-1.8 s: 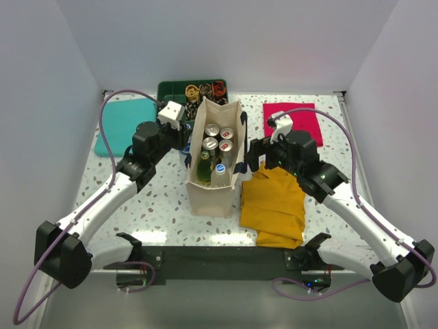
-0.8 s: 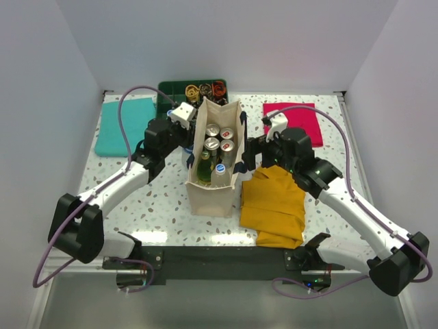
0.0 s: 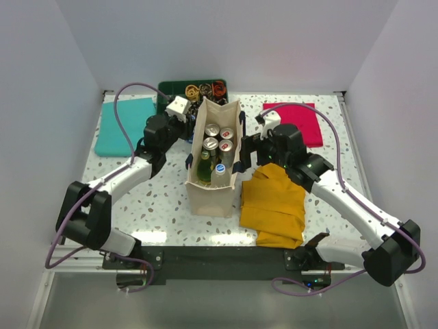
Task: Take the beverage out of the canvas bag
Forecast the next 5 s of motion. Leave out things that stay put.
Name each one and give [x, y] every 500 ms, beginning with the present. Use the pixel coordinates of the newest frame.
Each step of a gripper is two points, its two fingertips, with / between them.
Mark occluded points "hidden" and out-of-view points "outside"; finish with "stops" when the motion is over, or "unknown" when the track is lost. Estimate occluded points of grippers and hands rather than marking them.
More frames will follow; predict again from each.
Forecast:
robot's left gripper: [189, 117]/[196, 120] [187, 114]/[194, 117] [186, 114]/[195, 118] [181, 109]/[199, 114] [174, 100]/[195, 107] [175, 103]/[198, 111] [171, 111]/[193, 119] [169, 117]/[192, 124] [174, 115]/[195, 125] [174, 118]/[195, 130] [182, 134]/[199, 148]
robot's right gripper: [238, 155]/[259, 147] [237, 156]/[258, 147] [237, 156]/[258, 147] [237, 156]/[258, 147] [238, 154]/[259, 146] [248, 149]/[271, 141] [251, 150]/[274, 143] [254, 152]/[278, 146] [249, 150]/[272, 143] [241, 150]/[263, 141] [235, 168]/[252, 159]

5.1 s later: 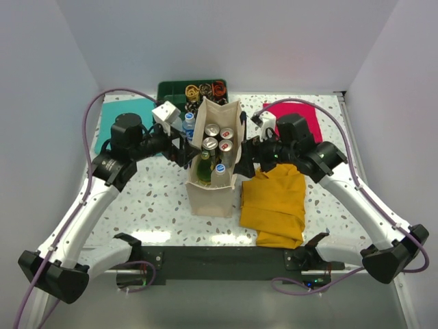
clear bottle with blue cap: [220, 179] [220, 179] [220, 179] [220, 179] [219, 178] [219, 176] [216, 175] [216, 172] [216, 171] [218, 167] [220, 165]
robot's left gripper: [184, 135]/[201, 150] [209, 148]/[223, 167] [213, 156]/[227, 174] [213, 159]/[227, 177] [221, 166]/[225, 172] [221, 165]/[225, 171] [218, 165]/[222, 172] [217, 160]/[222, 166] [217, 158]/[222, 164] [220, 151]/[225, 157] [219, 149]/[224, 156]
robot's right gripper: [235, 170]/[252, 161] [242, 171]/[262, 162] [245, 166]/[266, 158] [244, 165]/[265, 156] [244, 165]/[265, 156] [244, 165]/[265, 156] [245, 164]/[266, 155] [246, 163]/[267, 154] [246, 162]/[267, 153] [246, 161]/[268, 152] [242, 152]/[265, 142]

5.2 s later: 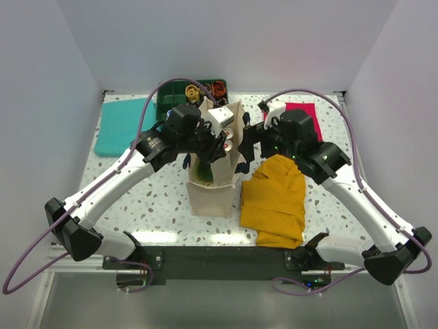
clear bottle with blue cap: [221, 164] [221, 160] [218, 151] [209, 140] [199, 130] [182, 127] [162, 127] [160, 134] [166, 140] [166, 146] [170, 147]
robot's left gripper: [220, 148]/[226, 154] [221, 140]/[227, 146] [217, 130]/[224, 136] [206, 115]/[214, 120] [190, 104]/[199, 109] [179, 99]/[189, 104] [150, 98]/[162, 101] [150, 108]/[161, 110] [157, 111]/[167, 113] [159, 121]/[168, 122] [162, 124]/[170, 125]
robot's right gripper: [239, 148]/[261, 138] [250, 153]/[274, 147] [253, 148]/[277, 142] [252, 148]/[277, 142] [249, 148]/[273, 142] [248, 148]/[271, 142] [247, 148]/[271, 142] [247, 148]/[271, 142] [249, 148]/[273, 141] [246, 150]/[270, 144] [247, 150]/[270, 144]

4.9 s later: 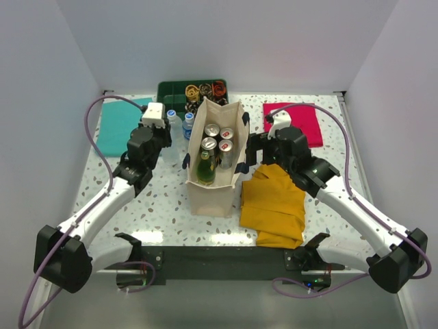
robot's left gripper: [160, 124]/[169, 125] [165, 129]/[173, 130] [166, 127]/[174, 128] [167, 125]/[175, 127] [167, 126]/[175, 128] [166, 127]/[174, 128] [164, 129]/[173, 130] [159, 122]/[172, 123] [151, 109]/[178, 111] [190, 110]/[212, 123] [196, 135]/[216, 149]
robot's right gripper: [246, 150]/[270, 144] [246, 150]/[270, 144] [245, 151]/[269, 145] [245, 150]/[268, 144] [245, 149]/[268, 143] [245, 149]/[268, 143] [245, 147]/[269, 141] [243, 149]/[266, 142] [243, 151]/[266, 142] [240, 152]/[259, 142] [235, 159]/[252, 151]

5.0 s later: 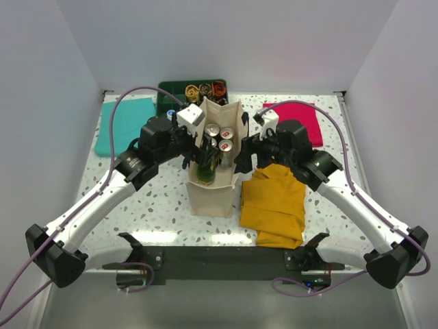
robot's left gripper: [198, 135]/[217, 149] [201, 137]/[220, 153] [200, 138]/[219, 154] [201, 140]/[220, 156] [201, 143]/[219, 159] [204, 151]/[219, 166] [204, 152]/[217, 164] [200, 153]/[214, 164] [202, 155]/[212, 163] [201, 154]/[213, 164] [202, 158]/[209, 163]
robot's right gripper: [235, 160]/[252, 151] [236, 159]/[255, 149] [239, 155]/[260, 146] [242, 152]/[264, 143] stops

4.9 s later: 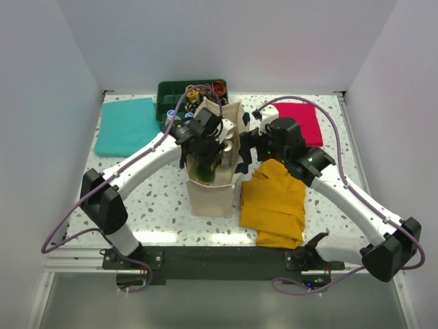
green glass bottle: [205, 169] [206, 168] [207, 164] [207, 160] [207, 158] [209, 162] [212, 169] [213, 169] [213, 169] [213, 168] [214, 162]
robot's left gripper: [202, 157]/[211, 164] [204, 158]/[210, 163] [204, 157]/[210, 162] [204, 148]/[210, 154] [204, 147]/[211, 152] [206, 151]/[212, 156] [210, 156]/[215, 161] [210, 157]/[217, 162] [212, 153]/[220, 160] [211, 157]/[217, 163] [212, 158]/[217, 162]

